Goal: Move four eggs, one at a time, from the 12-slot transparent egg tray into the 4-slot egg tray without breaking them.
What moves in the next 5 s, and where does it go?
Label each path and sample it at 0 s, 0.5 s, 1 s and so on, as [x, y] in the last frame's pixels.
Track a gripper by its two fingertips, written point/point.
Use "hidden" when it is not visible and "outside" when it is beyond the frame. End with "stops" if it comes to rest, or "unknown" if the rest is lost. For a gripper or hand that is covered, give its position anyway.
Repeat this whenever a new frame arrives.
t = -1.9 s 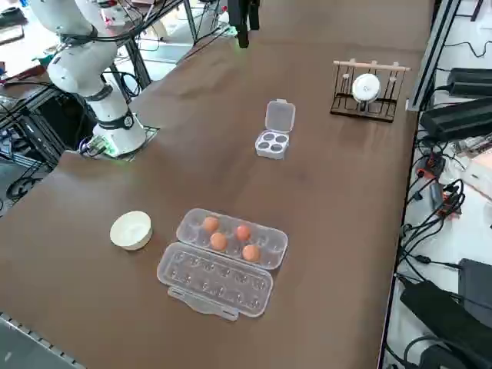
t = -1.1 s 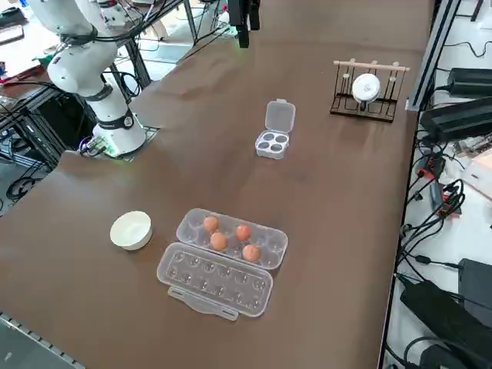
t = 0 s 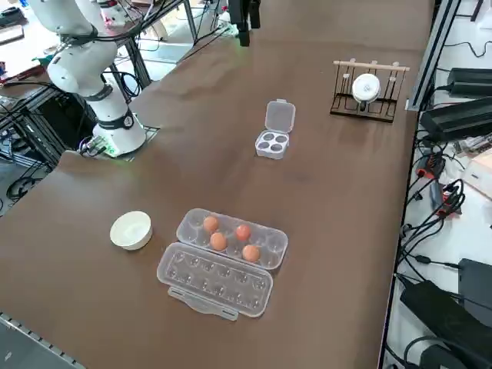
gripper: [245, 45]/[256, 28] [241, 41]/[251, 24] [240, 37]/[249, 21] [239, 38]/[248, 22] [239, 38]/[248, 22] [239, 38]/[248, 22] [238, 39]/[248, 23] [238, 39]/[248, 23] [238, 39]/[248, 23] [241, 42]/[253, 25] [242, 45]/[254, 28]

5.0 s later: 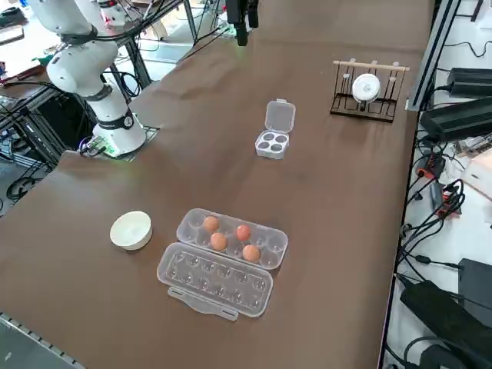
gripper: [242, 45]/[254, 28] [238, 66]/[245, 49] [239, 112]/[229, 92] [251, 146]/[228, 131] [235, 183]/[210, 167] [228, 210]/[203, 195] [228, 222]/[204, 209] [227, 226]/[203, 214] [225, 227]/[202, 217] [221, 228]/[202, 219] [219, 229]/[203, 222]

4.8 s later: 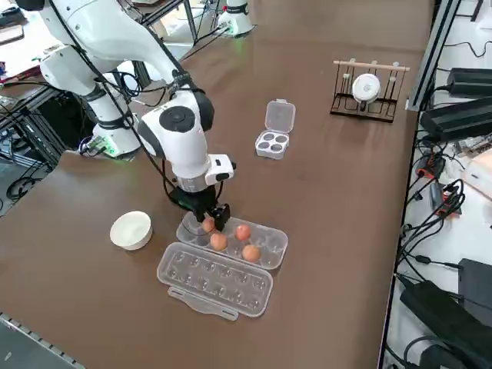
light brown egg: [209, 224] [209, 224] [210, 224] [210, 215] [209, 204] [209, 193] [221, 166] [237, 133] [250, 114] [258, 108] [263, 113]
gripper: [220, 229]/[202, 221] [219, 229]/[204, 222] [219, 229]/[204, 222] [219, 228]/[204, 221] [219, 221]/[205, 213] [217, 202]/[203, 192] [222, 170]/[212, 157] [243, 134]/[237, 122] [253, 118]/[250, 106] [261, 114]/[259, 104] [269, 123]/[267, 113]

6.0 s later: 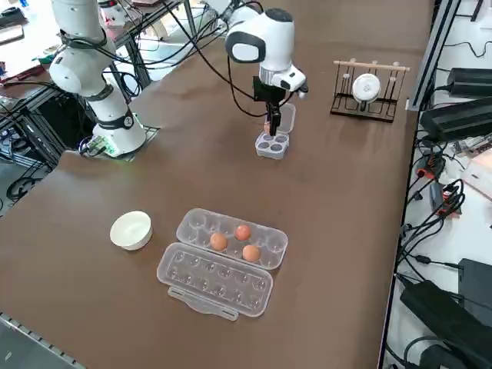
gripper: [272, 134]/[270, 124] [272, 135]/[269, 125] [271, 136]/[269, 126] [271, 138]/[268, 125] [271, 136]/[268, 119] [266, 141]/[258, 123] [266, 180]/[246, 162] [278, 216]/[252, 200] [268, 232]/[241, 217] [262, 236]/[236, 223] [259, 235]/[234, 224]

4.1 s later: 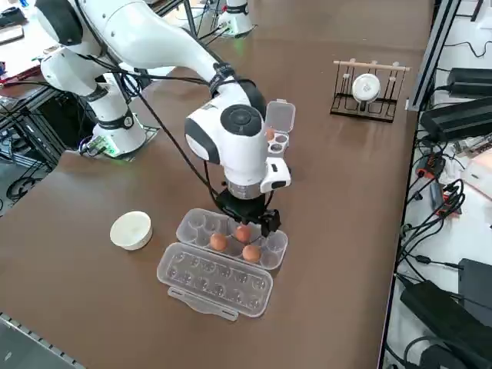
reddish brown egg: [243, 232] [243, 232] [243, 232] [242, 233] [242, 232] [241, 230] [251, 200] [264, 159] [278, 119] [279, 121] [280, 124]
gripper: [265, 235]/[238, 220] [261, 236]/[236, 223] [258, 236]/[234, 224] [254, 237]/[234, 228] [251, 237]/[234, 230] [251, 236]/[234, 229] [248, 209]/[230, 200] [266, 157]/[253, 145] [282, 127]/[275, 115] [285, 123]/[282, 113] [284, 129]/[282, 119]

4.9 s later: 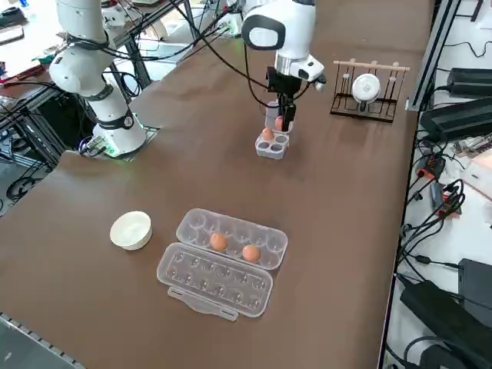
reddish brown egg: [281, 123] [279, 126] [278, 129] [278, 131] [278, 133] [279, 135] stops
gripper: [284, 130]/[281, 120] [284, 129]/[282, 119] [280, 136]/[278, 126] [280, 137]/[278, 128] [281, 137]/[279, 127] [285, 137]/[281, 121] [287, 145]/[285, 127] [276, 151]/[267, 129] [255, 183]/[236, 162] [253, 203]/[225, 188] [244, 225]/[216, 215]

